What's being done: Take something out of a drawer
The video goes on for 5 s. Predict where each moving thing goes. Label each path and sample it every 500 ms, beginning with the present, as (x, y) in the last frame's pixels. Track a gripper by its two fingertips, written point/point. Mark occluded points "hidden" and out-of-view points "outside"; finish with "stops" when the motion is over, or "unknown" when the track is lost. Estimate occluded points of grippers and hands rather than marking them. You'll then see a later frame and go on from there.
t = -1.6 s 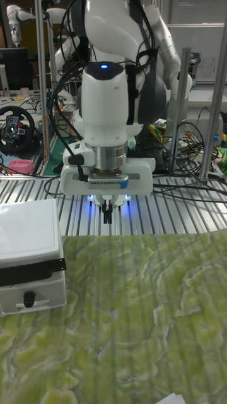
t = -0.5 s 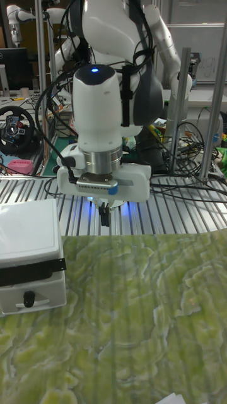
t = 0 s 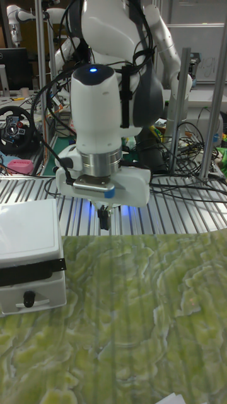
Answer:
robot gripper: (103, 229)/(107, 230) (95, 233)/(99, 234) (88, 236)/(92, 238) (81, 239)/(85, 240) (74, 242)/(78, 243) (72, 242)/(77, 244) (73, 242)/(77, 244) (72, 243)/(76, 245) (72, 245)/(76, 247) (71, 247)/(74, 249) (65, 257)/(68, 259)

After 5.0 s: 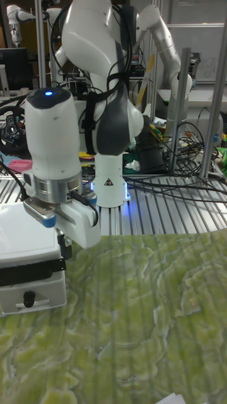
robot gripper: (65, 257)/(68, 259) (57, 265)/(60, 268) (50, 273)/(52, 276) (42, 281)/(43, 284) (34, 289)/(35, 293) (29, 294)/(30, 298) (29, 295)/(30, 299) (29, 295)/(30, 300) (29, 295)/(29, 301) (26, 293)/(26, 306) (23, 291)/(22, 311)

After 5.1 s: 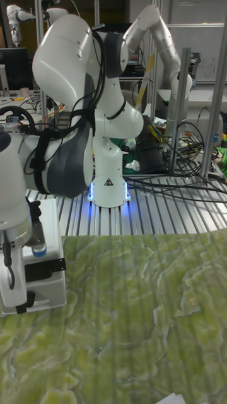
white drawer with black handle: (26, 258) (26, 258) (26, 258) (26, 258) (26, 258) (26, 258) (26, 260) (26, 263) (26, 265) (26, 267) (27, 270)
robot gripper: (22, 290)/(22, 312) (24, 288)/(23, 313) (25, 286)/(24, 313) (26, 284)/(25, 312) (27, 281)/(26, 309) (28, 279)/(28, 306) (28, 280)/(28, 308) (28, 283)/(27, 311) (27, 286)/(27, 314) (27, 289)/(26, 318) (26, 294)/(26, 323)

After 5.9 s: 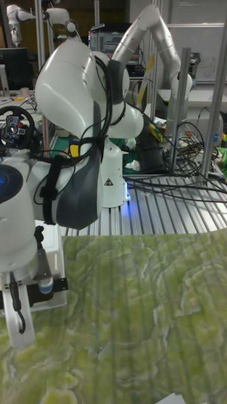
robot gripper: (26, 301)/(25, 332) (25, 306)/(24, 337) (25, 309)/(23, 341) (24, 312)/(23, 344) (22, 308)/(22, 340) (18, 303)/(22, 334) (10, 295)/(22, 326) (3, 284)/(23, 312) (0, 272)/(25, 295) (0, 267)/(30, 284) (0, 262)/(35, 274)

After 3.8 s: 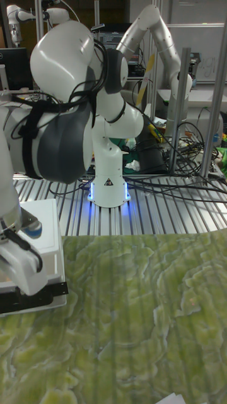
robot gripper: (0, 274)/(23, 299) (0, 269)/(28, 288) (0, 264)/(33, 278) (0, 259)/(38, 267) (0, 262)/(38, 267) (0, 266)/(38, 266) (0, 269)/(39, 269) (0, 273)/(39, 272) (0, 276)/(40, 275) stops

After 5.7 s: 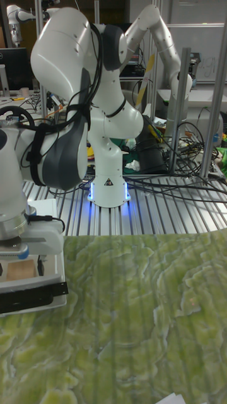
wooden block: (21, 272) (21, 272) (21, 272) (21, 269) (20, 269) (20, 269) (19, 269) stops
robot gripper: (1, 276)/(41, 275) (0, 276)/(39, 275) (0, 276)/(38, 275) (1, 274)/(39, 273) (2, 274)/(40, 272) (2, 274)/(38, 273) (3, 274)/(36, 273) (3, 275)/(33, 274) stops

